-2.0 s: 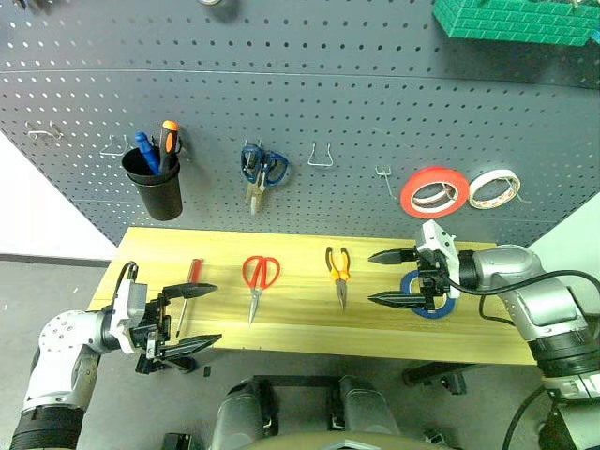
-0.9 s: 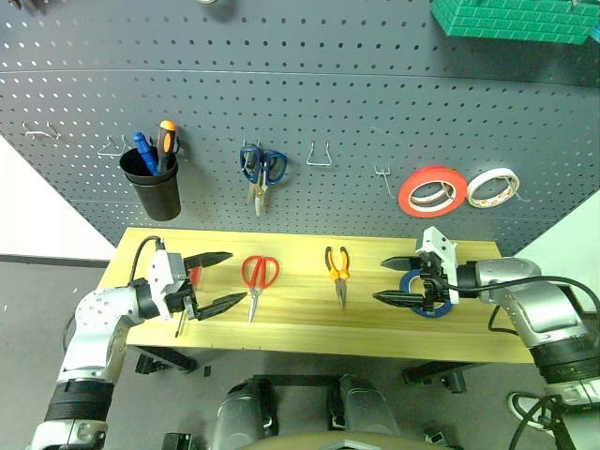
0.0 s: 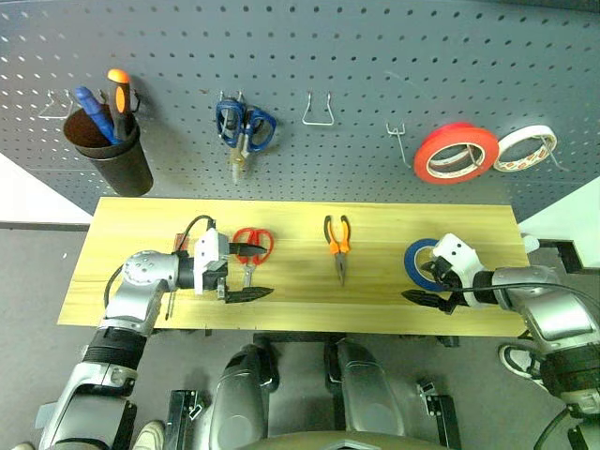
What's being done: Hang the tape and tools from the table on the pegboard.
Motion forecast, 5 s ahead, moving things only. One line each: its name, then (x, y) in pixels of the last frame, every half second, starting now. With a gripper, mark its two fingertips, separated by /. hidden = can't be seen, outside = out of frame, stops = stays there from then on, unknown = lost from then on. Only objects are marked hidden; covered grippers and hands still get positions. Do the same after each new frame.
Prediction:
blue tape roll: (430, 264) (435, 256) (433, 255) (428, 252) (423, 243) (416, 197) (367, 172) (333, 166) (342, 166) (347, 171) (355, 168)
orange-handled pliers: (338, 247) (339, 239) (338, 239) (338, 239) (335, 242) (318, 254) (305, 260) (304, 261) (312, 261) (316, 264) (320, 262)
red-handled scissors: (251, 257) (249, 249) (247, 248) (247, 249) (245, 254) (233, 271) (221, 283) (221, 283) (229, 280) (234, 282) (238, 278)
red-handled screwdriver: (175, 269) (172, 261) (171, 260) (171, 260) (168, 266) (157, 292) (144, 309) (145, 308) (155, 302) (160, 304) (165, 298)
left gripper: (267, 250)/(274, 290) (289, 244)/(297, 283) (310, 230)/(322, 270) (308, 232)/(319, 272) (292, 236)/(302, 279) (274, 223)/(281, 270) (263, 199)/(276, 245) (255, 195)/(269, 241) (251, 202)/(266, 247) (247, 220)/(261, 263) (235, 243)/(249, 279)
right gripper: (419, 267)/(401, 293) (431, 258)/(410, 280) (423, 251)/(408, 273) (419, 262)/(413, 273) (416, 258)/(408, 270) (406, 219)/(397, 237) (354, 193)/(346, 208) (322, 185)/(314, 197) (337, 188)/(304, 208) (349, 224)/(332, 260) (333, 232)/(321, 262)

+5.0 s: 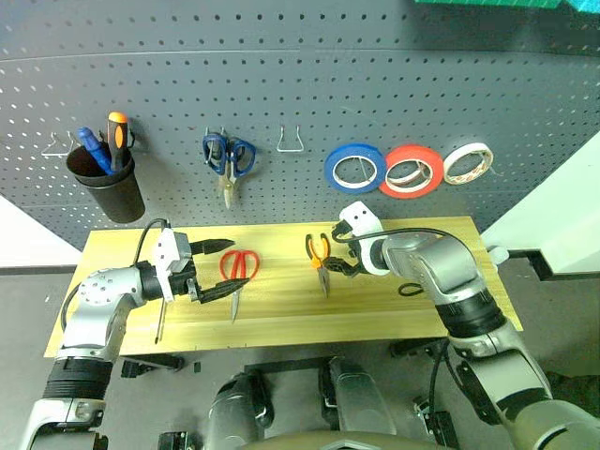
blue tape roll: (355, 168) (369, 153) (383, 138) (387, 134) (390, 133) (386, 146) (372, 162) (368, 174) (367, 177) stops
orange-handled pliers: (320, 262) (326, 252) (332, 242) (333, 238) (333, 234) (311, 202) (309, 119) (293, 58) (284, 71) (303, 115) (305, 138)
red-handled scissors: (238, 278) (240, 266) (242, 254) (243, 252) (242, 251) (244, 258) (244, 269) (245, 276) stops
red-handled screwdriver: (165, 298) (165, 284) (165, 271) (164, 267) (163, 266) (166, 274) (170, 283) (172, 289) stops
left gripper: (235, 243)/(249, 279) (239, 240)/(254, 276) (243, 238)/(259, 273) (242, 239)/(258, 275) (238, 240)/(254, 276) (229, 230)/(244, 270) (201, 178)/(219, 224) (176, 143)/(200, 187) (163, 139)/(189, 179) (167, 143)/(193, 183) (175, 162)/(201, 199)
right gripper: (333, 232)/(321, 262) (332, 225)/(322, 252) (330, 219)/(323, 241) (330, 223)/(324, 239) (329, 230)/(324, 238) (307, 205)/(302, 213) (304, 127)/(297, 132) (285, 65)/(277, 70) (277, 78)/(270, 83) (298, 118)/(289, 123) (335, 94)/(299, 104)

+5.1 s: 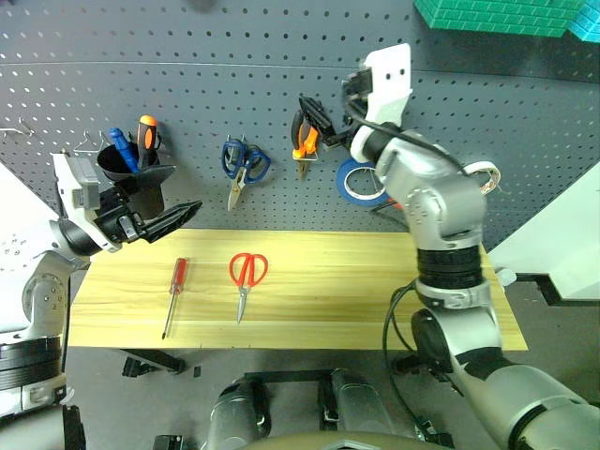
blue tape roll: (367, 181) (365, 180) (380, 180) (387, 168) (392, 155) (395, 147) (390, 145) (392, 144) (394, 143) (393, 148) (385, 159)
orange-handled pliers: (305, 142) (304, 141) (321, 138) (324, 124) (324, 107) (324, 97) (318, 95) (320, 94) (321, 92) (322, 98) (319, 112)
red-handled scissors: (247, 279) (246, 280) (256, 276) (256, 267) (253, 260) (251, 255) (248, 255) (244, 252) (242, 254) (237, 246) (233, 210)
red-handled screwdriver: (174, 292) (175, 292) (184, 285) (185, 276) (181, 268) (178, 264) (175, 266) (174, 265) (173, 265) (176, 267) (179, 275)
left gripper: (176, 167)/(202, 202) (203, 189)/(239, 209) (225, 225)/(259, 238) (235, 248)/(270, 257) (236, 264)/(271, 270) (232, 268)/(265, 273) (236, 270)/(256, 273) (235, 269)/(242, 270) (229, 270)/(236, 272) (222, 267)/(229, 269) (217, 236)/(224, 239)
right gripper: (343, 86)/(301, 97) (329, 129)/(312, 169) (330, 210)/(331, 250) (344, 223)/(342, 260) (347, 229)/(345, 265) (354, 228)/(352, 264) (356, 227)/(352, 263) (357, 223)/(352, 259) (360, 213)/(354, 251) (364, 202)/(359, 241) (368, 192)/(364, 234)

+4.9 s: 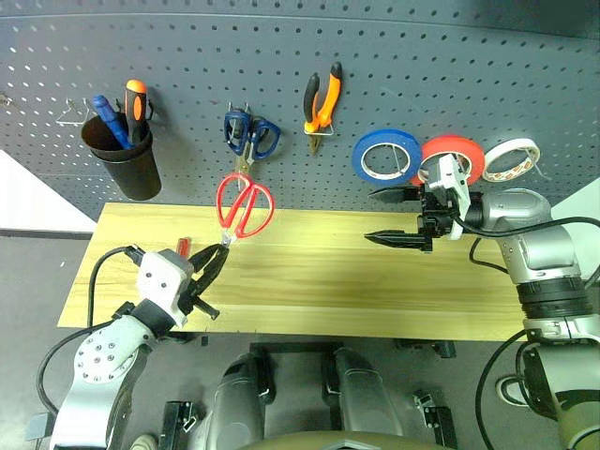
blue tape roll: (386, 157) (381, 167) (379, 170) (378, 170) (377, 171) (377, 172) (376, 173) (375, 173) (373, 173) (380, 174) (397, 167)
orange-handled pliers: (320, 109) (316, 124) (315, 127) (315, 127) (314, 129) (314, 131) (313, 133) (312, 133) (311, 133) (318, 132) (334, 122)
red-handled scissors: (239, 219) (208, 174) (238, 166) (242, 170) (235, 167) (242, 168) (243, 177) (245, 177) (247, 172) (251, 170) (261, 158)
red-handled screwdriver: (179, 274) (180, 282) (179, 284) (179, 285) hidden hidden hidden hidden hidden (185, 284) (191, 272)
left gripper: (222, 245)/(229, 247) (197, 202)/(203, 204) (225, 191)/(231, 194) (230, 194)/(235, 197) (231, 189)/(236, 192) (235, 191)/(241, 194) (236, 199)/(243, 202) (226, 205)/(243, 211) (208, 211)/(241, 223) (173, 243)/(210, 248) (155, 256)/(191, 262)
right gripper: (368, 194)/(364, 236) (367, 184)/(364, 226) (367, 172)/(364, 212) (368, 156)/(365, 201) (367, 155)/(363, 200) (367, 160)/(365, 205) (367, 163)/(364, 208) (365, 166)/(362, 213) (364, 170)/(359, 219) (322, 218)/(322, 261) (293, 228)/(289, 265)

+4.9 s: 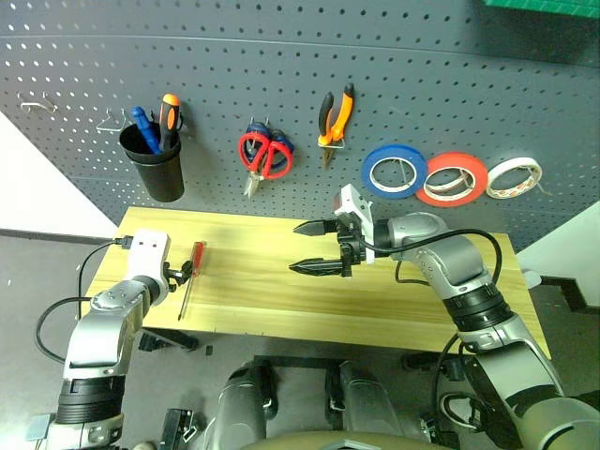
blue tape roll: (395, 171) (406, 153) (410, 142) (409, 141) (409, 144) (407, 152) (399, 164) (392, 176) (388, 179) (387, 179) (382, 177)
orange-handled pliers: (333, 127) (340, 101) (342, 87) (340, 85) (341, 89) (344, 101) (339, 117) (333, 133) (331, 136) (329, 137) (324, 137)
red-handled scissors: (262, 162) (258, 142) (256, 132) (254, 132) (255, 135) (261, 143) (262, 155) (264, 167) (263, 170) (262, 171) (257, 171)
red-handled screwdriver: (192, 275) (188, 262) (184, 256) (179, 265) (180, 266) (188, 247) (151, 153) (113, 58) (116, 68) (137, 117) (142, 143)
left gripper: (155, 257)/(191, 263) (158, 251)/(192, 257) (165, 246)/(193, 249) (171, 252)/(186, 254) (177, 251)/(189, 254) (188, 229)/(203, 235) (138, 125)/(162, 133) (87, 21)/(120, 30) (96, 41)/(123, 47) (105, 75)/(146, 82) (112, 105)/(162, 124)
right gripper: (292, 230)/(289, 267) (296, 223)/(291, 258) (308, 225)/(302, 259) (315, 225)/(308, 258) (319, 212)/(313, 246) (328, 186)/(325, 222) (337, 155)/(334, 196) (346, 125)/(342, 169) (350, 120)/(345, 165) (353, 122)/(347, 166) (357, 138)/(351, 180)

